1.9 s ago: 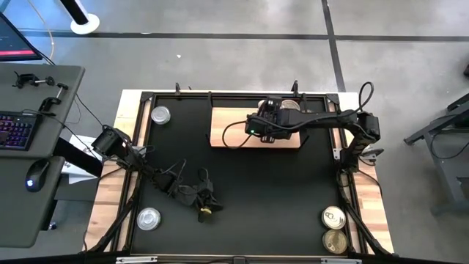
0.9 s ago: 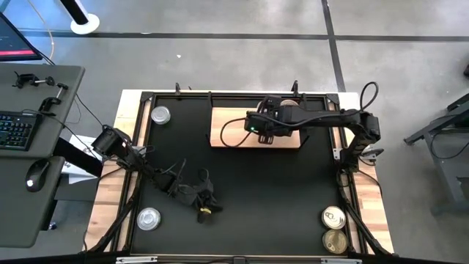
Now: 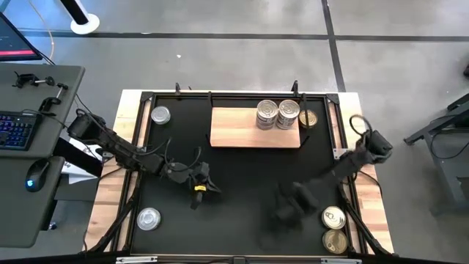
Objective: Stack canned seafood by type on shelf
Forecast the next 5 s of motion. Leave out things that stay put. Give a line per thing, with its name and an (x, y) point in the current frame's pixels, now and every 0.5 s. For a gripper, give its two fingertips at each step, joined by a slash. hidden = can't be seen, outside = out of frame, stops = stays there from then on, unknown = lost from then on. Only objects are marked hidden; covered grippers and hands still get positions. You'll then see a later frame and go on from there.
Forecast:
pink-labeled pull-tab can: (333, 218) hidden (313, 213) (279, 200) (255, 191) (254, 191) (254, 191) (254, 191) (254, 191) (254, 191) (246, 191)
left gripper: (221, 193)/(222, 191) (225, 190)/(226, 188) (226, 193)/(227, 191) (227, 191)/(228, 188) (240, 194)/(242, 183) (254, 200)/(256, 181) (254, 200)/(256, 181) (253, 200)/(256, 181) (253, 200)/(255, 181) (253, 200)/(255, 181) (245, 200)/(249, 182)
right gripper: (278, 195)/(292, 213) (310, 208)/(328, 220) (313, 208)/(328, 221) (273, 191)/(282, 209) (261, 183)/(269, 204) (265, 189)/(273, 207) (262, 186)/(268, 203) (263, 186)/(269, 203) (262, 183)/(267, 202) (260, 181)/(266, 200) (258, 182)/(264, 201)

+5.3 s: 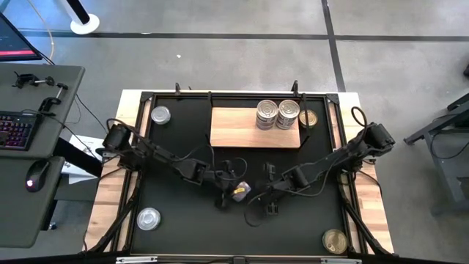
pink-labeled pull-tab can: (241, 191) (234, 194) hidden (237, 194) hidden hidden hidden (290, 107) stops
left gripper: (240, 200)/(244, 183) (223, 202)/(229, 186) (193, 203)/(200, 189) (191, 206)/(200, 188) (197, 187)/(203, 176) (204, 164)/(205, 162) (216, 172)/(218, 170) (229, 180)/(230, 177) stops
right gripper: (256, 183)/(262, 202) (248, 180)/(253, 200) (232, 185)/(241, 204) (233, 185)/(240, 202) (243, 162)/(254, 174) (256, 133)/(272, 138) (267, 121)/(285, 125) (278, 109)/(297, 112) (281, 105)/(300, 108) stops

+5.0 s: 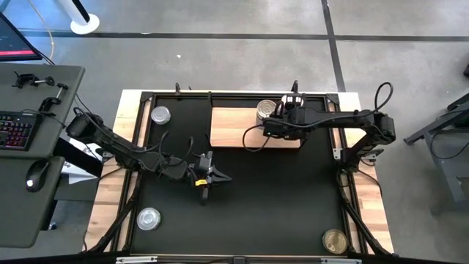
flat gold can: (335, 241) (335, 241) (335, 241) (335, 241) (335, 241) (335, 241) (310, 227) (270, 204) (248, 175) stops
left gripper: (232, 180)/(232, 178) (231, 178)/(232, 176) (225, 175)/(226, 173) (221, 180)/(221, 177) (225, 181)/(226, 178) (226, 181)/(227, 178) (224, 189)/(225, 187) (221, 203)/(222, 201) (236, 181)/(237, 169) (242, 183)/(245, 168) (247, 186)/(250, 168)
right gripper: (280, 105)/(300, 108) (278, 103)/(303, 107) (278, 107)/(299, 112) (281, 162)/(296, 174) (310, 218)/(328, 231) (324, 235)/(345, 245) (302, 221)/(318, 233) (264, 196)/(275, 212) (247, 166)/(251, 184) stops

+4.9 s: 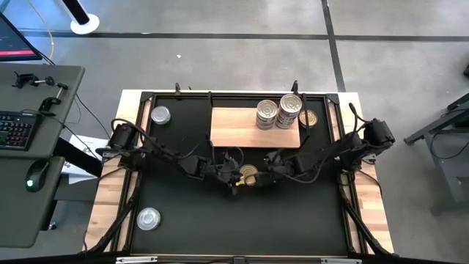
flat gold can: (248, 175) (245, 181) (241, 187) (240, 191) (240, 195) (240, 196) hidden hidden hidden hidden hidden
left gripper: (248, 185)/(251, 168) (244, 191)/(248, 173) (239, 196)/(244, 178) (225, 191)/(228, 180) (206, 182)/(207, 179) (207, 188)/(208, 186) (208, 190)/(208, 188) (209, 187)/(210, 185) (212, 180)/(213, 177) (215, 183)/(216, 181) (219, 190)/(220, 188)
right gripper: (248, 166)/(252, 185) (248, 173)/(253, 193) (247, 178)/(251, 197) (242, 179)/(247, 198) (237, 180)/(243, 201) (236, 184)/(242, 204) (234, 185)/(240, 203) (235, 176)/(240, 194) (238, 156)/(244, 173) (240, 137)/(245, 155) (242, 119)/(245, 137)

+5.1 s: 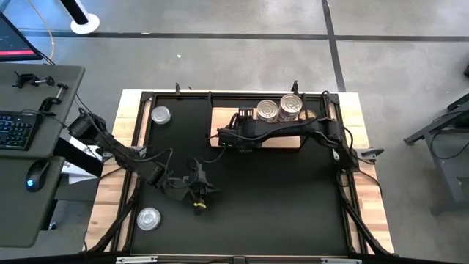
left gripper: (220, 191)/(221, 189) (220, 191)/(221, 189) (220, 191)/(221, 189) (219, 191)/(220, 189) (217, 194)/(218, 191) (214, 197)/(215, 195) (211, 196)/(214, 191) (168, 212)/(180, 196) (139, 223)/(160, 214) (147, 222)/(166, 214) (170, 220)/(186, 208)
right gripper: (243, 116)/(245, 133) (243, 115)/(245, 135) (243, 114)/(245, 136) (243, 114)/(246, 137) (241, 128)/(246, 150) (241, 162)/(248, 183) (260, 196)/(271, 213) (273, 208)/(287, 224) (274, 204)/(287, 220) (292, 199)/(304, 215) (293, 194)/(303, 210)

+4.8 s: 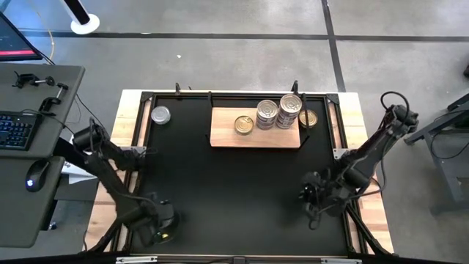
left gripper: (159, 224)/(177, 213) (186, 215)/(200, 202) (214, 207)/(224, 191) (231, 202)/(238, 184) (230, 202)/(238, 184) (231, 202)/(238, 183) (228, 193)/(233, 179) (225, 181)/(226, 175) (210, 155)/(211, 153) (202, 161)/(203, 158) (202, 161)/(202, 159)
right gripper: (301, 194)/(311, 210) (282, 194)/(290, 209) (262, 194)/(269, 209) (246, 187)/(251, 203) (242, 182)/(247, 198) (245, 185)/(250, 200) (267, 155)/(271, 170) (295, 117)/(297, 131) (304, 105)/(301, 121) (314, 97)/(308, 114) (310, 105)/(305, 122)

